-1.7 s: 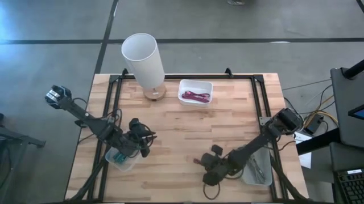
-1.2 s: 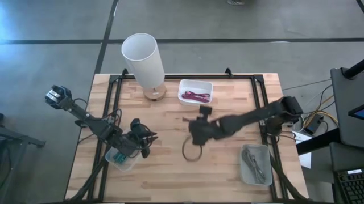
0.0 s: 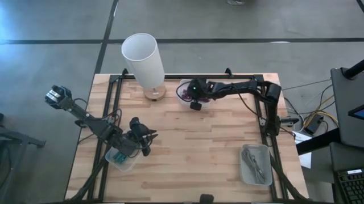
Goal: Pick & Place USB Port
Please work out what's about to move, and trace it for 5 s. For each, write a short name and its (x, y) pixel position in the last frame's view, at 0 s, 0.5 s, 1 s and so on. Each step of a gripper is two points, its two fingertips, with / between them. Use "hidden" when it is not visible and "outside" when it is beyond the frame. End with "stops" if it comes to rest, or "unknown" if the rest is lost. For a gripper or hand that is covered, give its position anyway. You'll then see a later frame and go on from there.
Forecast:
robot's left gripper: (156, 132)/(157, 135) (156, 132)/(157, 135) (152, 125)/(153, 127) (147, 125)/(147, 127) (140, 120)/(140, 122) (141, 122)/(141, 124) (143, 120)/(143, 122) (143, 120)/(143, 122) (144, 119)/(144, 121) (144, 122)/(144, 124) (144, 122)/(144, 124)
robot's right gripper: (191, 94)/(191, 93) (190, 94)/(191, 91) (198, 100)/(199, 96) (213, 114)/(213, 109) (222, 118)/(222, 113) (223, 122)/(222, 118) (227, 122)/(227, 119) stops

